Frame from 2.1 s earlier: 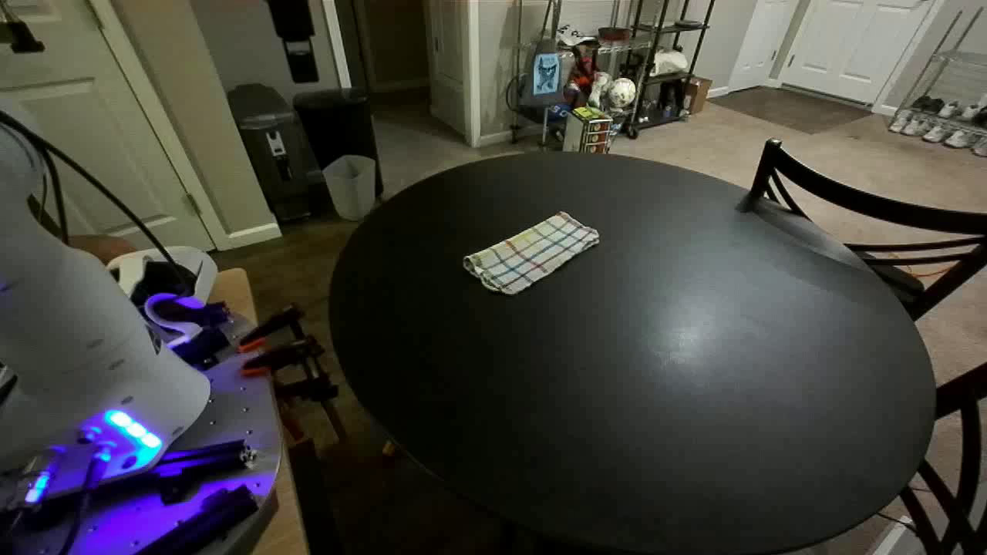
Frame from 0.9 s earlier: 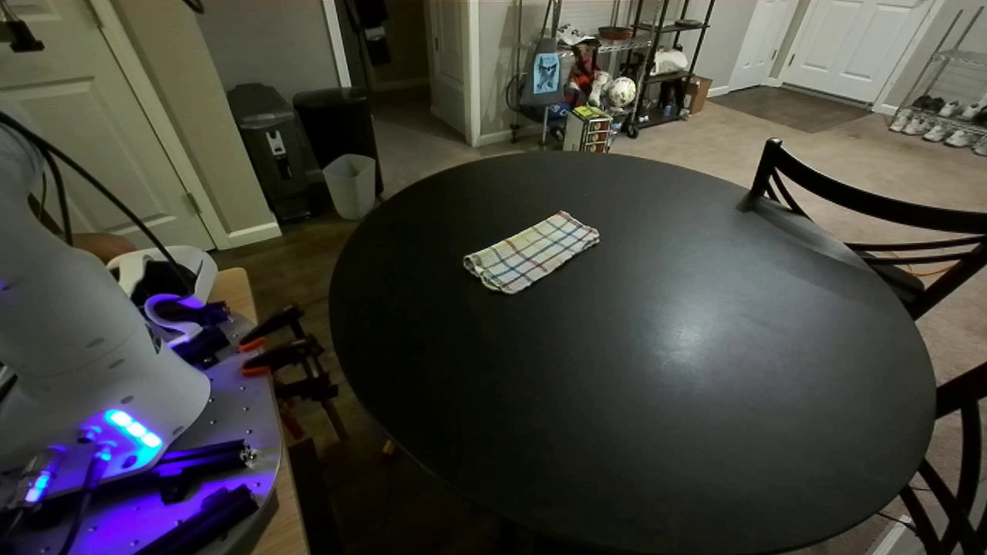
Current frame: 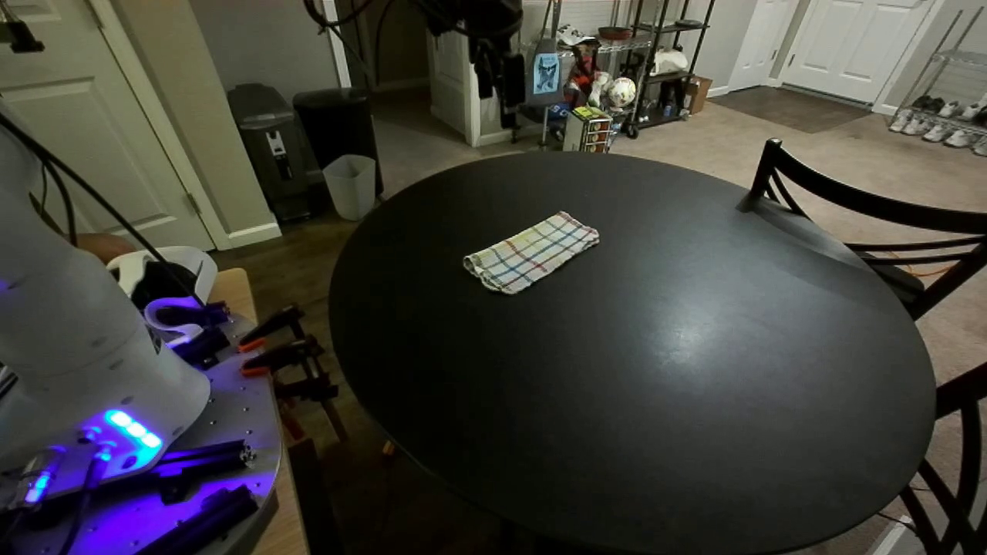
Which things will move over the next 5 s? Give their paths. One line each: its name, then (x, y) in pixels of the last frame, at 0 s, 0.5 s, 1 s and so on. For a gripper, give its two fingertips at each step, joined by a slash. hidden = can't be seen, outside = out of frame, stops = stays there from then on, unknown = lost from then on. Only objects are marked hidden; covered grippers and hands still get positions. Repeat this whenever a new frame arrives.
gripper: (507, 126)/(487, 100) (539, 137)/(520, 110) (550, 148)/(531, 120) (556, 162)/(537, 135) (547, 158)/(529, 129) (549, 168)/(533, 140) (556, 217)/(542, 188) (569, 242)/(555, 214) (579, 249)/(564, 222) stops

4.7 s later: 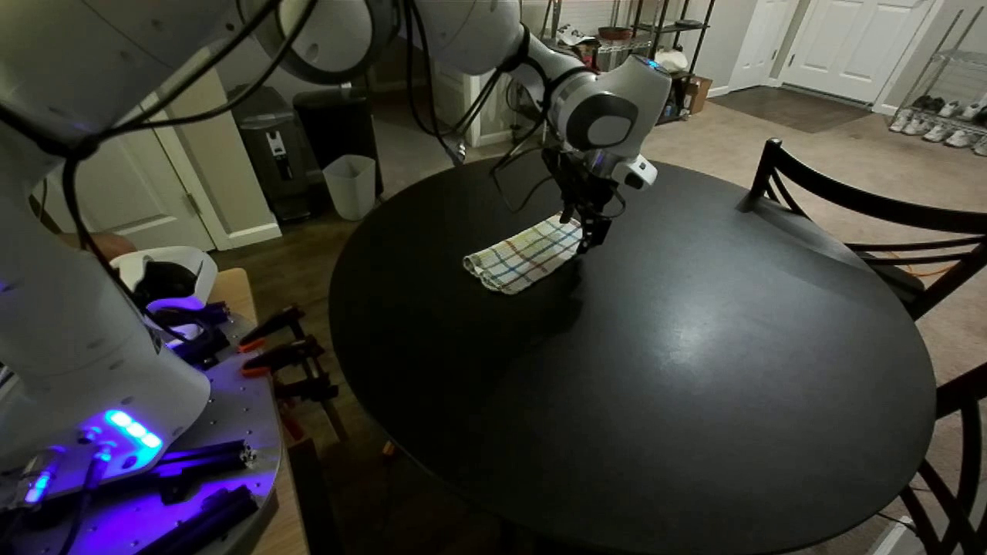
gripper: (580, 252)/(565, 225) (578, 250)/(562, 223) (580, 255)/(565, 227) (590, 252)/(574, 224) (590, 249)/(572, 221) (588, 247)/(570, 219) (595, 236)/(576, 208) (600, 237)/(581, 210) (606, 239)/(588, 212) (610, 248)/(592, 221) (616, 251)/(598, 223)

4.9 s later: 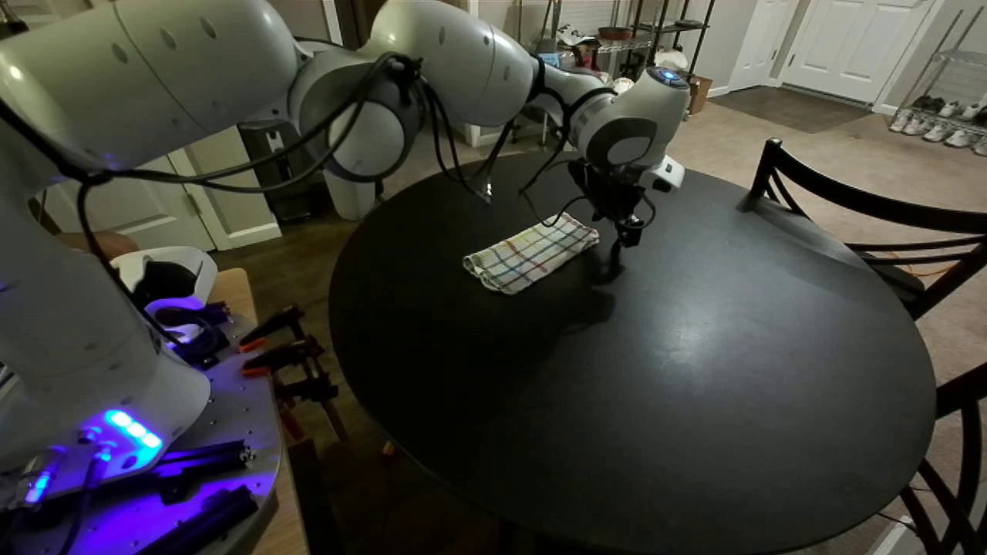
gripper: (616, 250)/(598, 223) (616, 254)/(598, 225) (610, 256)/(590, 226) (595, 258)/(575, 229) (574, 254)/(557, 230) (572, 248)/(561, 233) (577, 257)/(558, 230) (582, 257)/(561, 229) (590, 254)/(569, 225) stops

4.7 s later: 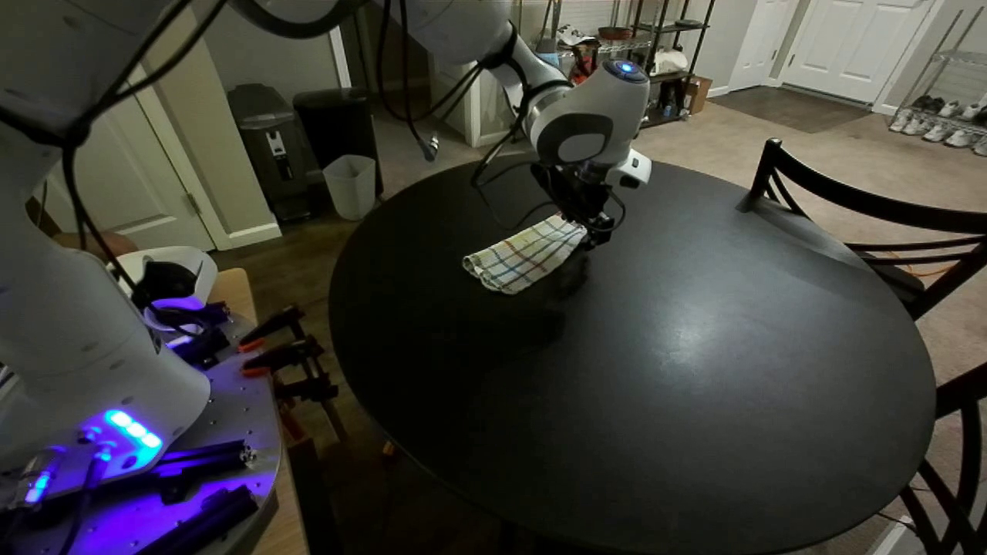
gripper: (588, 248)/(567, 220) (586, 244)/(564, 216) (575, 240)/(562, 222) (570, 239)/(562, 228) (579, 241)/(560, 218) (578, 240)/(557, 212) (578, 238)/(556, 211) (584, 235)/(562, 208) (589, 237)/(568, 211) (588, 236)/(575, 220) (598, 228)/(596, 226)

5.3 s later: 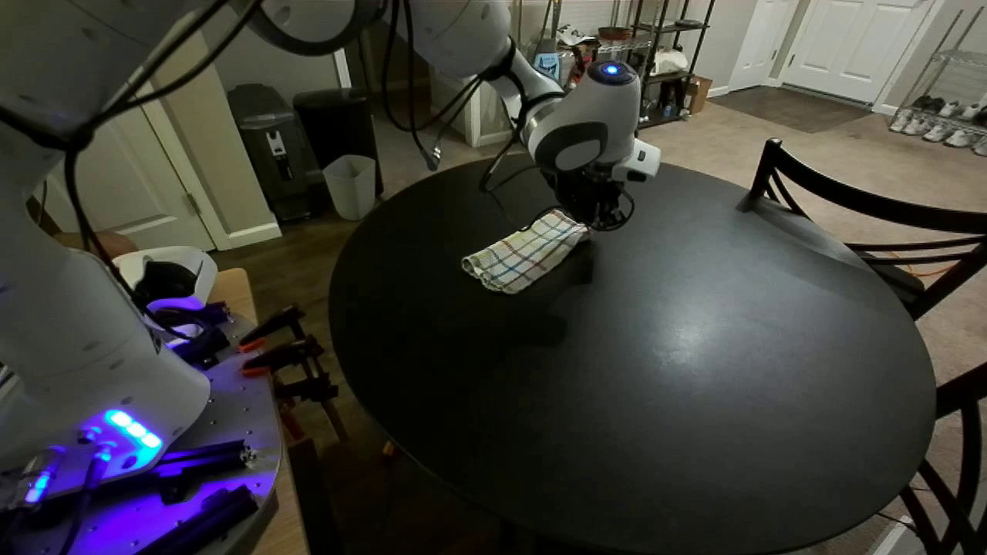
gripper: (601, 229)/(601, 228) (603, 237)/(596, 226) (606, 240)/(590, 217) (603, 244)/(584, 216) (597, 243)/(584, 223) (591, 235)/(587, 229) (590, 232)/(590, 232) (599, 229)/(598, 228) (607, 230)/(606, 229) (572, 224)/(572, 223) (549, 221)/(549, 220)

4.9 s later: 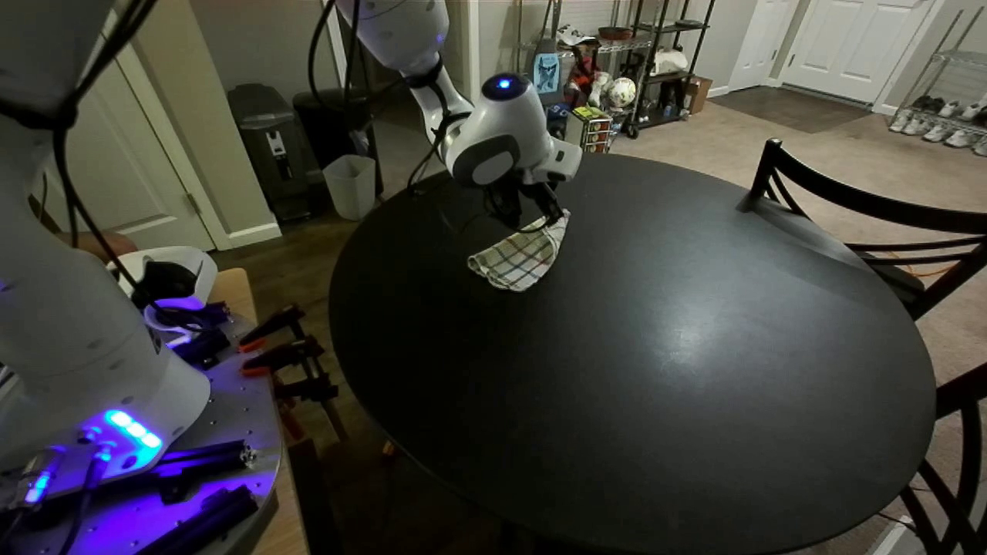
gripper: (552, 221)/(551, 221) (550, 218)/(550, 218) (569, 197)/(569, 196) (577, 202)/(572, 194) (573, 208)/(571, 203) (575, 227)/(564, 207) (586, 236)/(571, 206) (588, 238)/(573, 208) (585, 246)/(570, 216) (579, 243)/(566, 218) (574, 237)/(569, 226)

